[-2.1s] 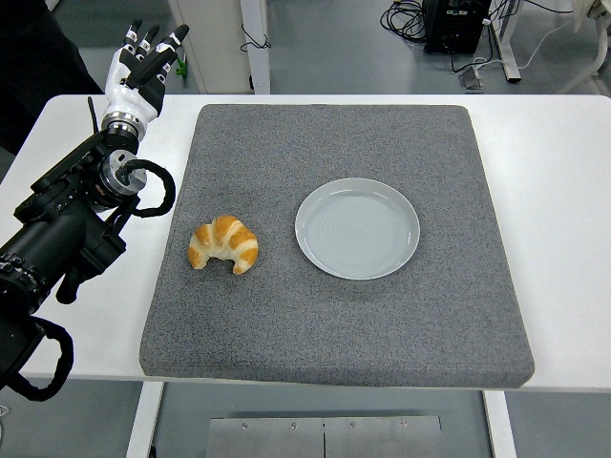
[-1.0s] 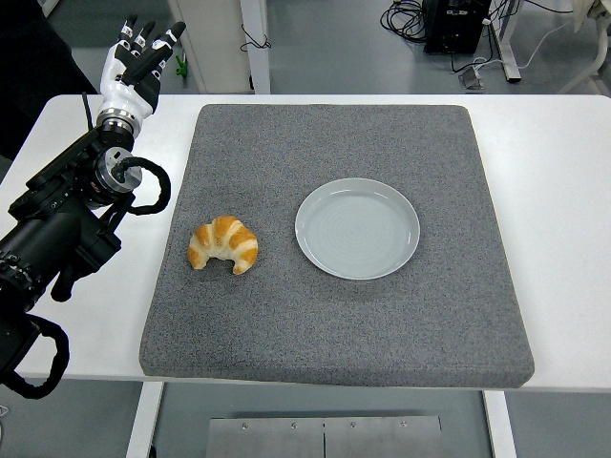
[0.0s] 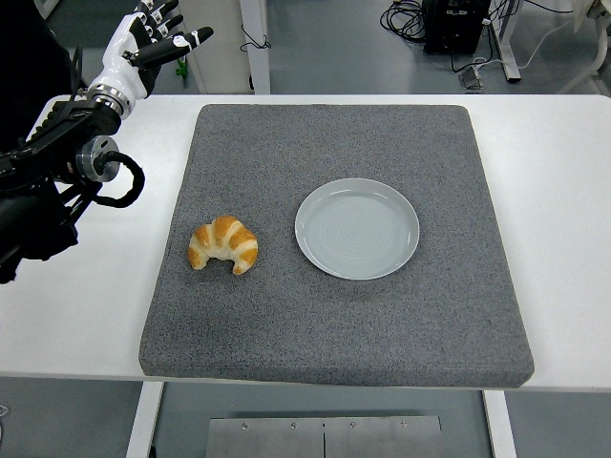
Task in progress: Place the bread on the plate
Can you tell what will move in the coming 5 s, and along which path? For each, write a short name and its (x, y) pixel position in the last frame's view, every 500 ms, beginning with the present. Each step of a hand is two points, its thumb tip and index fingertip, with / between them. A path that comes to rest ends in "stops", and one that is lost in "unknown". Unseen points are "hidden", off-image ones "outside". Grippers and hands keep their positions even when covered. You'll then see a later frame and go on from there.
golden croissant: (223, 242) (223, 242) (223, 242) (223, 242) (223, 242) (223, 242) (223, 242) (223, 242) (228, 239) (229, 239) (228, 226)
black and white robot hand: (211, 31)/(155, 0) (234, 84)/(206, 5) (241, 138)/(248, 42) (223, 186)/(259, 93) (207, 234)/(255, 150) (206, 256)/(256, 177) (219, 265)/(265, 187) (216, 276)/(261, 200) (223, 263)/(261, 199) (228, 258)/(260, 212) (228, 241)/(254, 212)
human hand: outside outside outside outside outside (21, 7)/(3, 9) (27, 5)/(8, 6) (34, 8)/(12, 9) (49, 8)/(35, 17) (25, 1)/(13, 6) (23, 3)/(13, 9)

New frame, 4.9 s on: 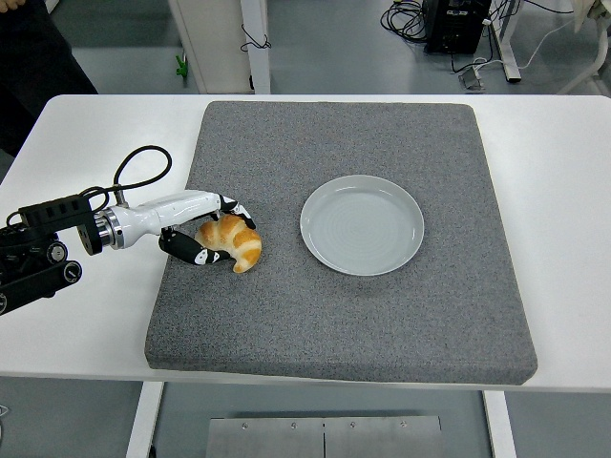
golden croissant: (229, 240) (224, 173) (226, 127) (258, 117) (324, 129) (365, 147) (366, 179) (362, 206) (364, 223) stops
black and white robot hand: (229, 255)/(255, 227) (225, 189)/(250, 157) (227, 145)/(253, 110) (259, 135)/(285, 100) (323, 146)/(351, 113) (363, 162)/(393, 133) (364, 193)/(393, 167) (361, 220)/(389, 196) (364, 237)/(391, 213) (365, 244)/(400, 202) (363, 234)/(406, 156)
human hand: (23, 3)/(13, 9) outside (16, 4)/(5, 13) (19, 4)/(10, 14) outside (17, 7)/(7, 20) (22, 14)/(13, 30) (24, 15)/(15, 32) stops

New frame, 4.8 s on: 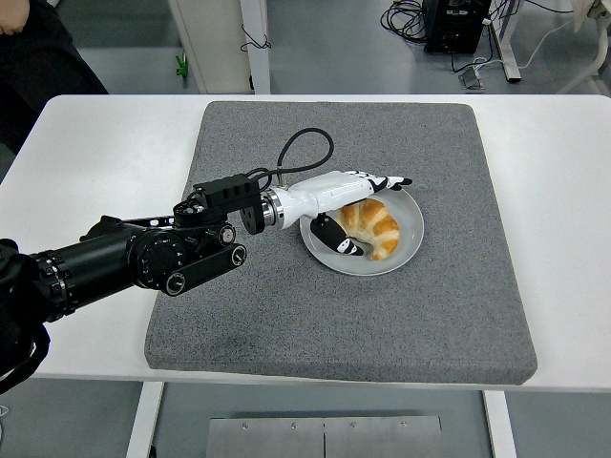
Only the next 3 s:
black and white robot hand: (363, 253)/(411, 181) (364, 203)/(398, 116) (366, 114)/(362, 18) (303, 54)/(268, 0) (253, 35)/(206, 0) (214, 26)/(161, 1) (200, 25)/(148, 4)
human hand: (28, 14)/(19, 32) (29, 14)/(20, 32) (29, 14)/(20, 32) (29, 14)/(21, 32) (36, 14)/(28, 29) (43, 14)/(36, 27) (45, 15)/(37, 30)

